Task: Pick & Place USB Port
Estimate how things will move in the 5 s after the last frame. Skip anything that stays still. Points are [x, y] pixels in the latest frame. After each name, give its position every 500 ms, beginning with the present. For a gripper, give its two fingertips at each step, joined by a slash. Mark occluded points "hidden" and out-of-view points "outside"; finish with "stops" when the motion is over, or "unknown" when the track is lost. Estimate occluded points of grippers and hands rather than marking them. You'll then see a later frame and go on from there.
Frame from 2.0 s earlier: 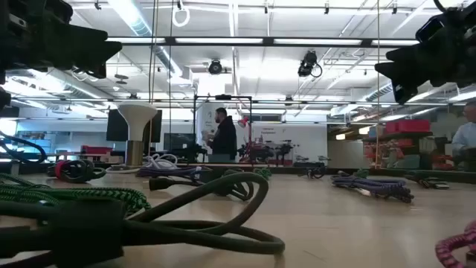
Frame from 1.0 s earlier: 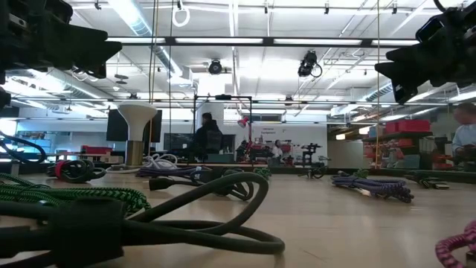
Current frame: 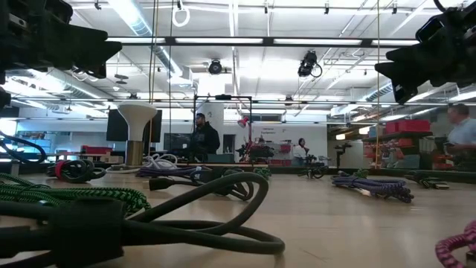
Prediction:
green braided cable bundle: [356, 175] [356, 175] [356, 175] [356, 175] [356, 175] [356, 175] [356, 175] [356, 175] [357, 175] [359, 175] [352, 115]
robot's left gripper: [120, 46]/[106, 36] [120, 46]/[106, 36] [123, 45]/[111, 35] [123, 41]/[111, 30] [125, 37]/[115, 27] [125, 35]/[115, 25] [125, 35]/[115, 25] [126, 36]/[117, 26] [126, 37]/[117, 27] [127, 38]/[118, 27] [128, 41]/[121, 31]
robot's right gripper: [386, 57]/[375, 68] [375, 36]/[369, 47] [379, 30]/[381, 39] outside [377, 64]/[385, 62] [362, 139]/[374, 139] [350, 151]/[369, 155] [348, 162]/[368, 165] [347, 175]/[368, 178] [363, 181]/[364, 181] [356, 149]/[356, 149]

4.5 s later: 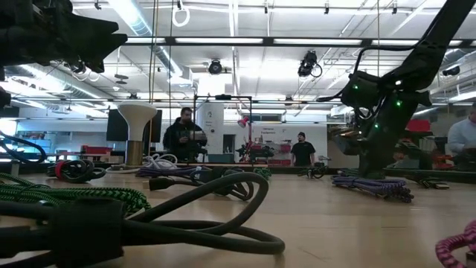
green braided cable bundle: [359, 175] [352, 115] [345, 56] hidden hidden hidden hidden hidden hidden hidden hidden
robot's left gripper: [127, 38]/[118, 27] [128, 41]/[121, 31] [126, 33]/[116, 19] [110, 20]/outside [101, 12]/outside [104, 1]/outside [102, 1]/outside [103, 3]/outside stops
robot's right gripper: [363, 181]/[364, 181] [356, 149]/[356, 149] [354, 65]/[354, 65] outside outside outside outside outside outside outside outside

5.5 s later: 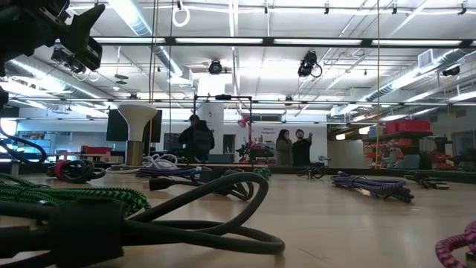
black USB cable with silver plug: [426, 180] [426, 180] [426, 180] [426, 180] [426, 180] [426, 180] [427, 180] [406, 155] [303, 51] hidden hidden
robot's left gripper: [103, 7]/outside [103, 7]/outside [105, 8]/outside [105, 11]/outside [106, 18]/outside [106, 20]/outside [106, 20]/outside [107, 24]/[88, 2] [116, 15]/outside outside outside
robot's right gripper: outside outside [475, 78]/outside [382, 103]/[391, 95] [435, 153]/[446, 138] [412, 171]/[430, 162] [407, 188]/[429, 188] [410, 186]/[411, 186] [266, 4]/[266, 4] outside outside

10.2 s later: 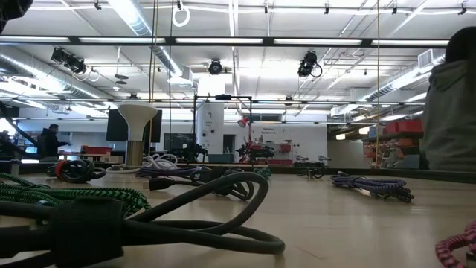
robot's left gripper: outside [59, 117]/[41, 119] [93, 132]/[70, 140] [89, 165]/[64, 174] [78, 168]/[74, 169] outside outside outside outside outside [43, 92]/[35, 86]
robot's right gripper: outside outside outside outside outside outside/[288, 6] outside/[285, 2] outside outside/[273, 1] outside/[270, 2] [259, 41]/[263, 47]

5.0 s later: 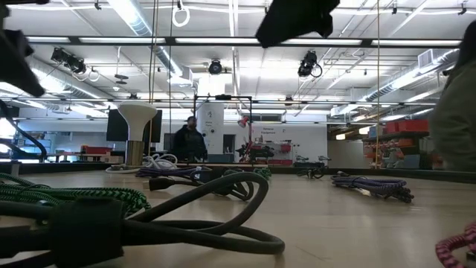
small thin black cable bundle: [312, 172] [312, 172] [312, 172] [312, 172] [313, 172] [313, 170] [313, 158] [302, 107] hidden hidden hidden
robot's left gripper: [43, 92]/[35, 86] [105, 84]/[105, 82] [112, 85]/[113, 83] [112, 85]/[113, 83] [112, 85]/[113, 83] [112, 85]/[112, 84] [112, 85]/[112, 84] [128, 67]/[129, 63] outside outside outside
robot's right gripper: [259, 41]/[263, 47] [289, 100]/[298, 100] [296, 139]/[308, 135] [307, 169]/[321, 162] [303, 179]/[315, 173] [310, 184]/[317, 180] [313, 176]/[314, 176] [301, 118]/[301, 118] outside outside outside

